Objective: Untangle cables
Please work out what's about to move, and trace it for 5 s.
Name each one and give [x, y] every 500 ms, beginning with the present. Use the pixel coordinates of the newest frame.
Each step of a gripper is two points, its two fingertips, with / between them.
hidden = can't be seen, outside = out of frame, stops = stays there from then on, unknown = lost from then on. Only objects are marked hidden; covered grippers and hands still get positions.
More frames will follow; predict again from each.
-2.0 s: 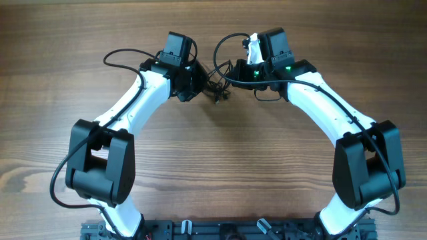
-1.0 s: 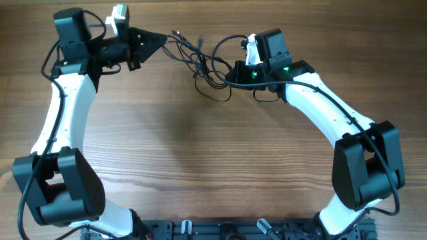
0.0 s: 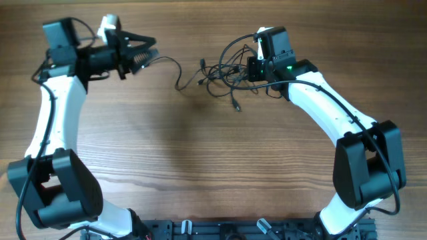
long black cable: [230, 76] [224, 78] [222, 79] [222, 79] [222, 77] [221, 76] [220, 74] [216, 79] [213, 83] [219, 86] [219, 86]
coiled black cable: [223, 76] [215, 79] [213, 80] [213, 81] [212, 77] [210, 73] [209, 68] [208, 78] [208, 86] [215, 89] [215, 89]
thin black cable: [206, 74] [213, 79] [216, 81] [216, 81] [213, 78] [209, 73] [205, 69] [203, 74] [202, 78] stops
robot's left gripper: [157, 52]/[156, 42] [189, 80]/[196, 72] [190, 82]/[199, 73] [198, 88]/[203, 81] [202, 93]/[208, 84] [205, 87]/[207, 82] [202, 63]/[202, 63] [194, 56]/[194, 56] [192, 58]/[193, 53] [199, 83]/[214, 78] [209, 50]/[226, 52]
robot's right gripper: [254, 63]/[255, 63] [229, 69]/[229, 69] [219, 71]/[219, 71] [218, 71]/[219, 71] [218, 71]/[219, 71] [219, 72]/[219, 72] [221, 72]/[221, 72] [228, 74]/[228, 74] [223, 76]/[235, 75] [256, 80]/[279, 90] [251, 84]/[267, 91]

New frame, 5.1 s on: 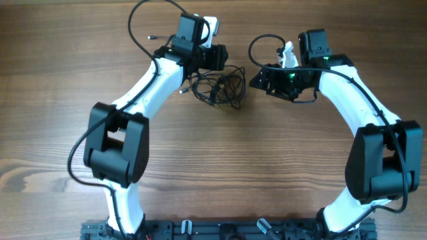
long black cable: [219, 86] [221, 87] [224, 91] [215, 86] [206, 87] [197, 88] [191, 89] [191, 88] [193, 84] [196, 72] [197, 56]
coiled black cable: [215, 89] [217, 91] [222, 93] [213, 90] [203, 91] [192, 94] [185, 95] [185, 95] [185, 92] [189, 86] [185, 73]
thin black cable: [205, 78] [205, 78] [206, 82] [197, 89] [188, 94] [178, 98] [172, 101] [172, 101] [172, 100] [172, 96] [166, 88]
robot's left gripper: [209, 52]/[226, 55] [215, 70]/[230, 79] [220, 75]/[232, 82] [211, 79]/[213, 79] [182, 92]/[189, 86] [170, 70]/[181, 64] [181, 70]/[192, 67] [191, 75]/[199, 73] [188, 79]/[196, 77] [187, 79]/[196, 77] [175, 75]/[190, 68]
robot's right gripper: [251, 84]/[267, 91] [251, 84]/[266, 91] [251, 83]/[266, 91] [250, 83]/[267, 90] [221, 89]/[239, 91] [204, 80]/[221, 76] [203, 79]/[218, 76] [196, 85]/[209, 82] [198, 70]/[198, 70] [190, 55]/[191, 55] [207, 37]/[207, 37]

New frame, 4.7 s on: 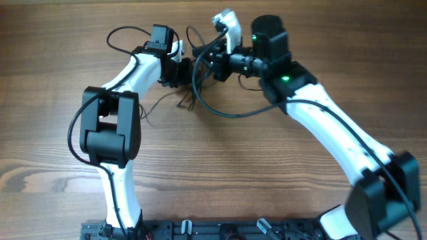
long black cable: [197, 65] [197, 48] [216, 63] [232, 75] [237, 75] [244, 75] [250, 76] [252, 77] [252, 74] [241, 72] [225, 71]
coiled black cable: [191, 83] [181, 65] [210, 92] [230, 112] [232, 116] [237, 120] [244, 127] [245, 128] [243, 122] [217, 108] [169, 99]
thin black cable: [173, 94] [160, 83] [179, 109] [194, 126] [197, 126] [204, 127] [212, 130] [213, 130] [216, 125] [195, 118] [154, 113]
robot's left gripper: [187, 80]/[196, 77] [153, 50]/[168, 41] [110, 53]/[125, 39] [144, 69]/[164, 59] [179, 88]/[203, 92] [218, 88]/[232, 98] [227, 96]/[243, 107] [239, 100]/[249, 111] [247, 100]/[255, 108] [220, 95]/[220, 95] [155, 91]/[155, 91]
robot's right gripper: [195, 50]/[195, 50] [211, 31]/[211, 31] [220, 26]/[221, 26] [223, 31]/[223, 31] [235, 29]/[235, 29] [244, 30]/[244, 30] [241, 33]/[241, 33] [241, 33]/[241, 33] [241, 34]/[241, 34] [241, 38]/[241, 38] [269, 24]/[269, 24]

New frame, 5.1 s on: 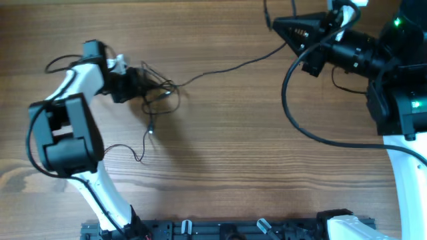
long black cable: [222, 71] [222, 69] [223, 68] [229, 71] [239, 71] [256, 68] [274, 65] [279, 79] [279, 82] [267, 87] [261, 92]
coiled black cable: [159, 97] [154, 97] [152, 97] [152, 97] [154, 97] [156, 90] [155, 81] [185, 96] [191, 99] stops
thin black cable: [145, 113] [141, 113] [139, 113] [139, 113] [140, 112] [140, 106] [137, 96] [161, 105] [165, 107] stops
robot's left gripper: [146, 90]/[146, 90] [136, 89]/[136, 89] [136, 89]/[136, 89] [136, 89]/[136, 89] [136, 89]/[136, 89] [144, 80]/[144, 79] [133, 62]/[133, 60] [146, 79]/[155, 65] [159, 85]/[175, 74] [164, 86]/[182, 77] [165, 87]/[183, 80]
robot's right gripper: [276, 23]/[276, 22] [298, 16]/[298, 16] [309, 18]/[309, 18] [319, 23]/[320, 23] [346, 32]/[346, 32] [404, 35]/[404, 35] [421, 39]/[421, 39] [366, 38]/[366, 38] [351, 42]/[351, 42] [309, 51]/[309, 51] [267, 67]/[268, 67]

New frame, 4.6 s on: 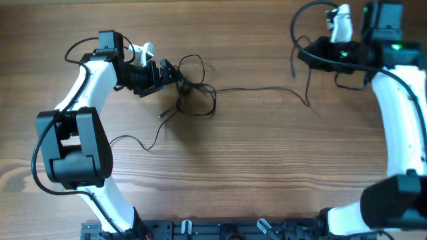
long black cable: [264, 88] [260, 93] [256, 98] [250, 101] [245, 105] [244, 105] stops
robot's left gripper: [163, 86]/[182, 77] [167, 88]/[185, 81] [174, 88]/[179, 87] [171, 90]/[178, 89] [169, 94]/[180, 91] [173, 92]/[175, 91] [169, 93]/[179, 90] stops
robot's right gripper: [299, 54]/[299, 54] [262, 69]/[264, 70] [247, 75]/[255, 75] [233, 75]/[244, 74] [226, 74]/[237, 75] [224, 72]/[236, 78] [216, 83]/[228, 91] [216, 83]/[226, 94] [218, 84]/[226, 94] [216, 90]/[220, 95] [220, 95]/[221, 96]

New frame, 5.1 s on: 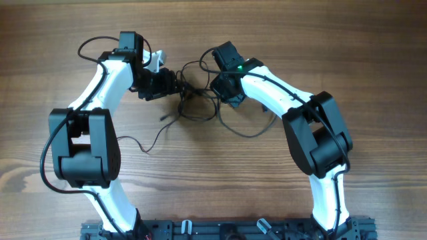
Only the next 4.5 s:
long black cable: [244, 109] [244, 109] [244, 109] [243, 101] [240, 61] [247, 41] [248, 48] [254, 59] [297, 85] [259, 88]
coiled black cable: [193, 105] [194, 106] [193, 107] [178, 104] [162, 101] [161, 100] [165, 91] stops
thin black cable: [167, 111] [168, 111] [169, 112] [161, 113] [147, 107] [149, 105] [153, 100] stops
robot's left gripper: [167, 94]/[182, 89] [177, 93]/[187, 91] [182, 105]/[183, 104] [153, 106]/[153, 106] [142, 105]/[142, 105] [140, 107]/[152, 101] [151, 69]/[173, 58] stops
robot's right gripper: [221, 96]/[222, 96] [222, 96]/[222, 96] [222, 96]/[222, 96] [228, 88]/[229, 88] [250, 36]/[250, 36] [253, 23]/[253, 23] [254, 30]/[254, 30] [261, 37]/[261, 37] [301, 56]/[301, 56] [264, 76]/[290, 67]

